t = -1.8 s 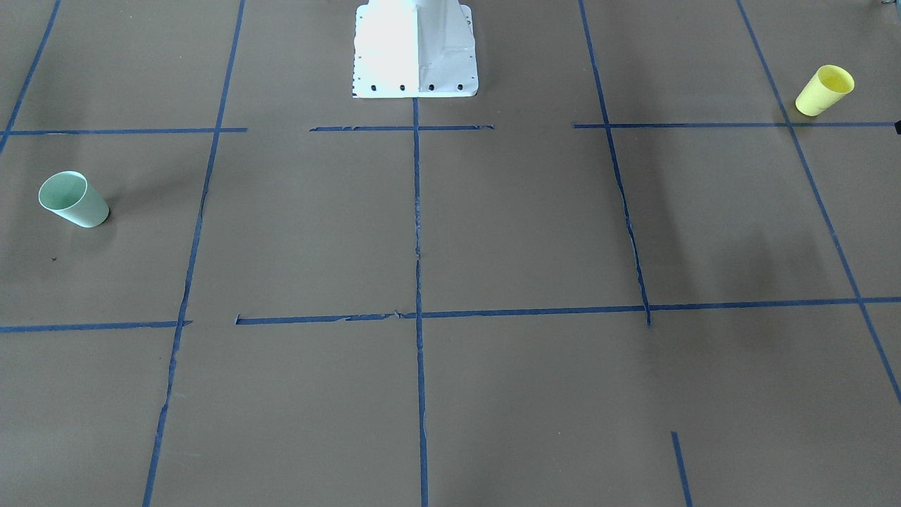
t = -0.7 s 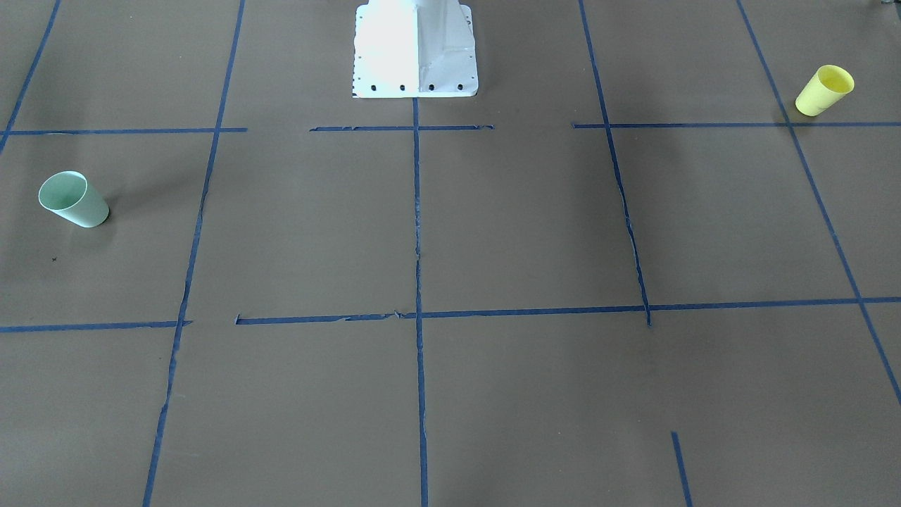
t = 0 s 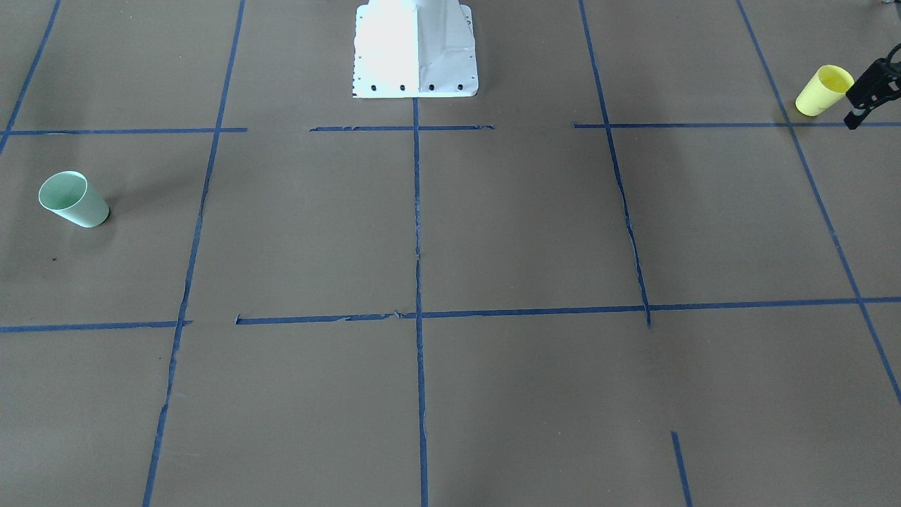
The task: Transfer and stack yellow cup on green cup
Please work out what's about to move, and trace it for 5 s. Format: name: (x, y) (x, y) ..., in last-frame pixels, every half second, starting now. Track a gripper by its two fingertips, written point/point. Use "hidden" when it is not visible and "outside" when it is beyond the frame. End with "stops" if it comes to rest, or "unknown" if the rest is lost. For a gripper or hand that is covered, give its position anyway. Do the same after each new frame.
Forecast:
robot's left gripper: outside/(855, 125) (868, 104)/(814, 128) (883, 80)/(840, 118) (860, 61)/(840, 106) (844, 59)/(849, 98) (814, 70)/(826, 103) (805, 76)/(815, 107) (801, 80)/(806, 112) (813, 80)/(817, 112) (823, 81)/(827, 114) (837, 86)/(840, 111)

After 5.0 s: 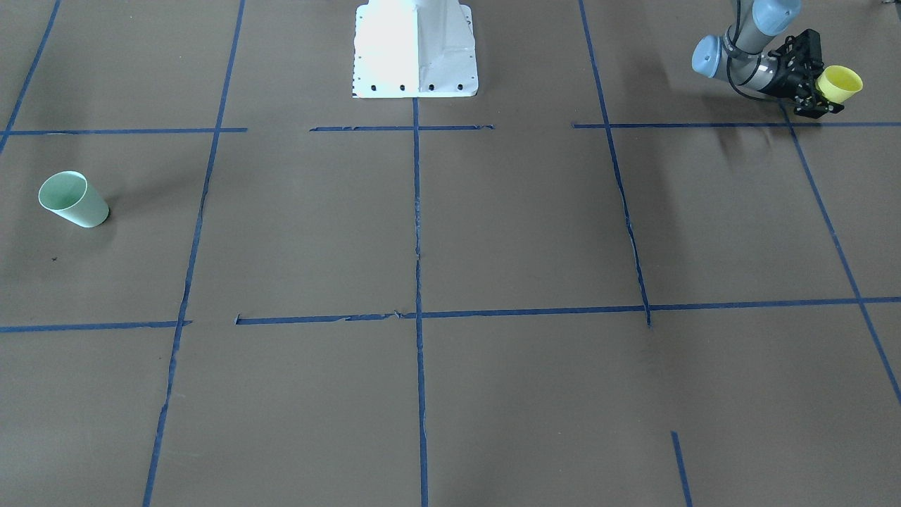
yellow cup: (831, 89) (847, 85) hidden hidden hidden hidden hidden hidden (634, 264) (505, 255) (436, 250)
robot's left gripper: (839, 86)/(841, 111) (861, 80)/(863, 105) (885, 85)/(884, 111) outside outside outside outside (871, 303)/(823, 305) (638, 294)/(586, 281) (526, 289)/(476, 280) (454, 283)/(403, 281)
robot's right gripper: outside outside outside outside outside outside outside outside outside outside (97, 198)/(29, 209)

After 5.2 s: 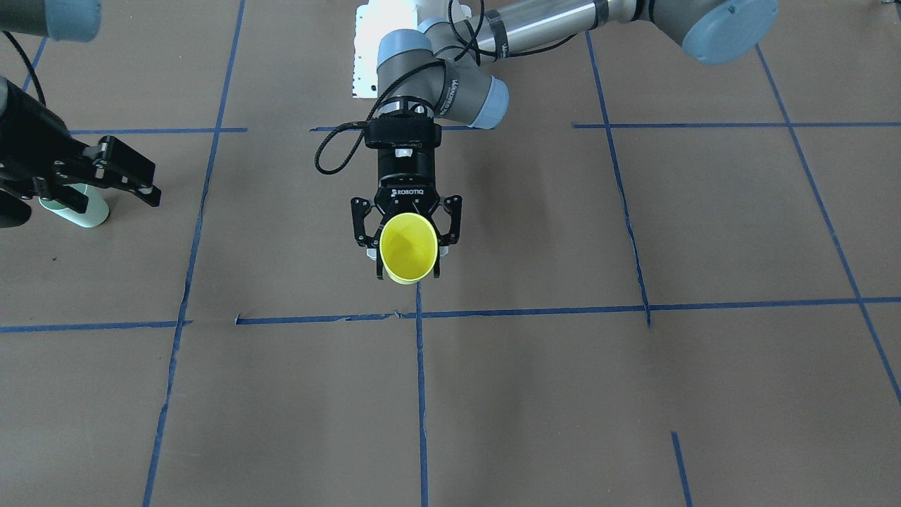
yellow cup: (408, 248) (404, 248) (400, 248) (398, 248) (399, 248) (399, 248) (400, 248) (400, 248) (400, 248) (402, 245) (373, 241)
robot's right gripper: (145, 198)/(78, 205) (249, 214)/(180, 218) (335, 244)/(262, 245) (384, 262)/(309, 260) (395, 252)/(325, 256) (398, 242)/(336, 248) (389, 245)/(339, 250) (381, 247)/(348, 250) (367, 252)/(364, 252) (364, 251)/(361, 251) (352, 231)/(348, 231)

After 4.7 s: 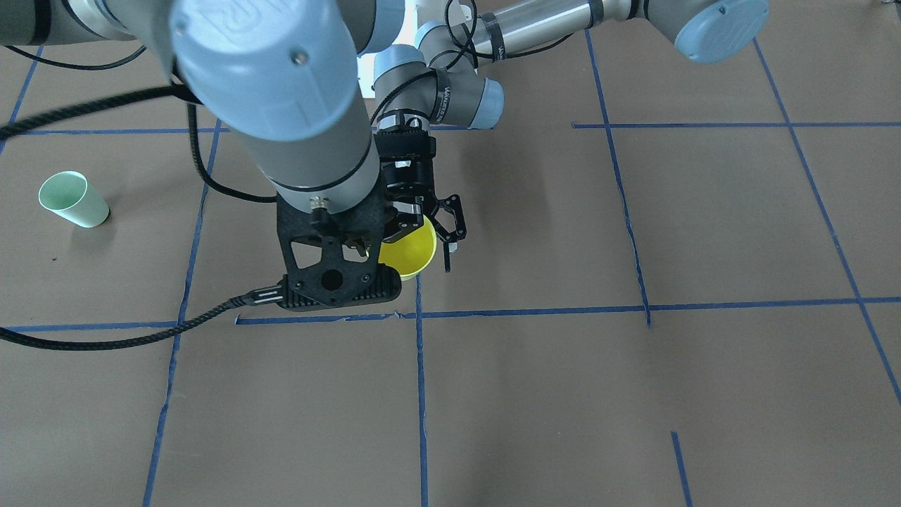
yellow cup: (403, 244) (354, 239) (305, 234) (215, 201) (124, 167) (72, 159) (42, 166) (32, 172) (35, 177) (63, 192) (68, 194)
robot's left gripper: (444, 272)/(381, 277) (455, 276)/(394, 282) (464, 278)/(402, 280) (488, 281)/(424, 271) (531, 299)/(470, 289) (557, 292)/(500, 285) (579, 275)/(522, 272) (578, 271)/(521, 268) (576, 268)/(518, 264) stops
robot's right gripper: (363, 245)/(359, 245) (337, 227)/(333, 227) (266, 231)/(263, 231) (172, 196)/(169, 196) (85, 160)/(82, 160) (17, 150)/(15, 151) (0, 162)/outside outside (4, 179)/(1, 179) (17, 179)/(7, 181) (28, 171)/outside

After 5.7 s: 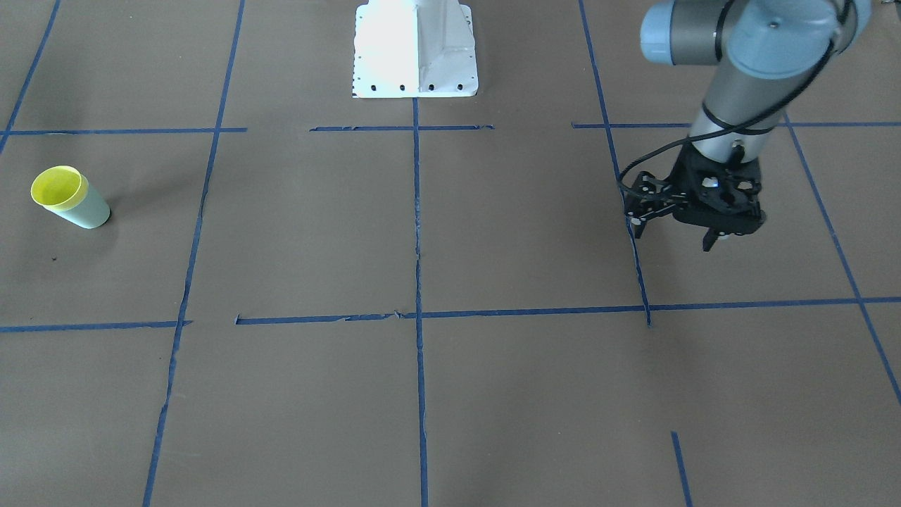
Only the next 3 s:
robot's left gripper: (701, 246)/(638, 235) (878, 210)/(815, 199) outside/(898, 153) outside outside stops

